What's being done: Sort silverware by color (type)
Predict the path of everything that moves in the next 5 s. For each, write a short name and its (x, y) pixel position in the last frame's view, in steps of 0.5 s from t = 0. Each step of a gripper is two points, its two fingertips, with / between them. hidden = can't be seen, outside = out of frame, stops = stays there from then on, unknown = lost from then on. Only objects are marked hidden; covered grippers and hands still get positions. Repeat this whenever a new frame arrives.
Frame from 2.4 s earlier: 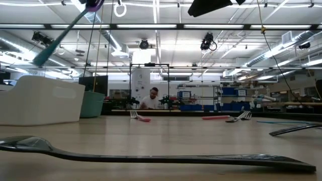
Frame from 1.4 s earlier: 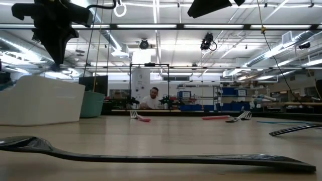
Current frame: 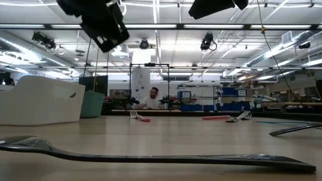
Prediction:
glossy dark metal utensil: (146, 156) (146, 156) (146, 156) (145, 160) (145, 165) (127, 159) (112, 151) (101, 143) (91, 140) hidden hidden
robot's left gripper: (118, 36)/(108, 19) (105, 61)/(90, 40) (109, 78)/(88, 59) (94, 135)/(73, 136) (72, 159)/(41, 169) (51, 162)/(14, 173) (67, 166)/(51, 179) (60, 175)/(58, 177) (61, 144)/(59, 145) (56, 71)/(54, 71) outside
robot's right gripper: (192, 15)/(196, 18) (202, 4)/(206, 11) (205, 1)/(209, 9) outside/(208, 7) outside/(208, 4) outside/(208, 4) outside/(208, 3) outside/(208, 2) outside/(209, 2) stops

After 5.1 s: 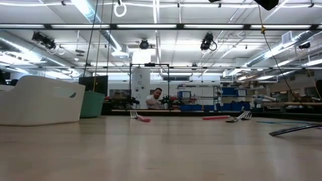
robot's left gripper: outside outside outside outside outside outside (14, 15)/(5, 10) (82, 41)/(80, 42) (92, 51)/(92, 53) stops
robot's right gripper: outside outside/(211, 0) outside/(211, 0) outside/(211, 0) outside/(211, 2) (211, 12)/(213, 21) (290, 47)/(287, 54) (254, 67)/(256, 68) (220, 80)/(221, 78) (213, 93)/(212, 93) (219, 97)/(217, 97)

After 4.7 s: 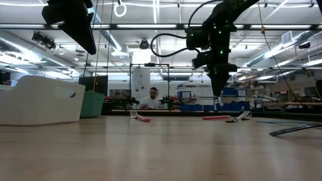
pink-handled fork: (225, 117) (225, 117) (225, 117) (224, 117) (220, 114) (213, 101) (206, 82) (209, 50) (222, 10) (220, 8) (218, 6)
robot's left gripper: (94, 52)/(94, 55) (93, 52)/(93, 54) (94, 52)/(94, 54) (100, 52)/(100, 55) (104, 55)/(104, 58) (108, 58)/(108, 61) (110, 61)/(110, 64) (143, 66)/(144, 68) (199, 23)/(200, 21) outside outside
robot's right gripper: (217, 95)/(215, 94) (228, 105)/(225, 105) (231, 115)/(227, 114) (229, 119)/(227, 118) (227, 118)/(227, 117) (215, 102)/(215, 102) (215, 97)/(215, 97) (211, 56)/(211, 56) (223, 3)/(223, 3) (221, 4)/(221, 4) (215, 5)/(215, 5)

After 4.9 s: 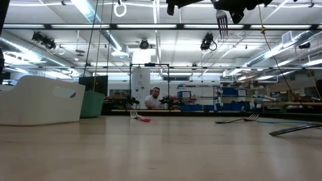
pink-handled fork: (218, 7) (216, 2) (212, 1) (208, 2) (206, 2) (204, 2) (189, 4) (164, 8) (111, 15) (100, 41) (88, 58)
robot's left gripper: outside outside outside outside outside (206, 2)/(206, 2) (204, 7)/(205, 7) (171, 15)/(171, 14) (108, 25)/(107, 25) (85, 52)/(85, 52) (78, 62)/(78, 62)
robot's right gripper: (215, 5)/(215, 5) outside outside outside outside outside outside outside (206, 13)/(204, 19) (194, 21)/(193, 26) (200, 35)/(199, 39)

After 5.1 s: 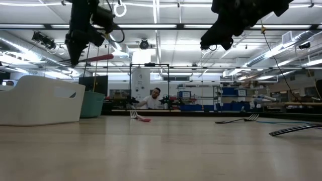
pink-handled fork: (86, 60) (76, 81) hidden hidden hidden hidden hidden hidden hidden hidden hidden
robot's left gripper: (74, 65)/(75, 65) (61, 85)/(61, 85) (63, 93)/(63, 93) (57, 89)/(57, 89) (99, 70)/(100, 69) (125, 54)/(124, 51) (136, 29)/(133, 24) (136, 28)/(134, 23) (141, 25)/(138, 19) stops
robot's right gripper: (202, 38)/(201, 43) (199, 35)/(199, 40) (198, 33)/(197, 37) (198, 35)/(197, 39) (203, 43)/(203, 47) (233, 73)/(235, 77) (220, 71)/(221, 72) (232, 87)/(230, 86) (225, 86)/(224, 86) (229, 98)/(225, 97) (239, 115)/(235, 113)

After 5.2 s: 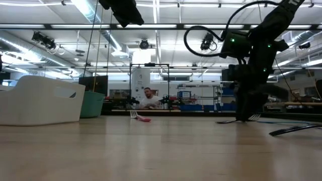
black metal fork: (240, 120) (236, 120) (237, 119) (231, 105) (217, 66) (208, 43) (204, 39) (201, 31) (200, 30) (201, 28) (202, 25)
robot's left gripper: (142, 23)/(140, 18) (143, 23)/(140, 18) (144, 22)/(141, 17) (143, 22)/(141, 17) (152, 34)/(152, 31) (174, 37)/(177, 35) (181, 27)/(185, 24) (184, 15)/(188, 11) (183, 14)/(186, 9) (182, 14)/(184, 12) (184, 16)/(184, 16)
robot's right gripper: (242, 120)/(238, 118) (235, 122)/(232, 121) (231, 120)/(231, 120) (224, 107)/(223, 107) (209, 58)/(209, 58) (205, 38)/(205, 38) (200, 30)/(200, 30) (197, 25)/(197, 25) (196, 25)/(196, 25) (194, 26)/(194, 26) (193, 24)/(193, 24)

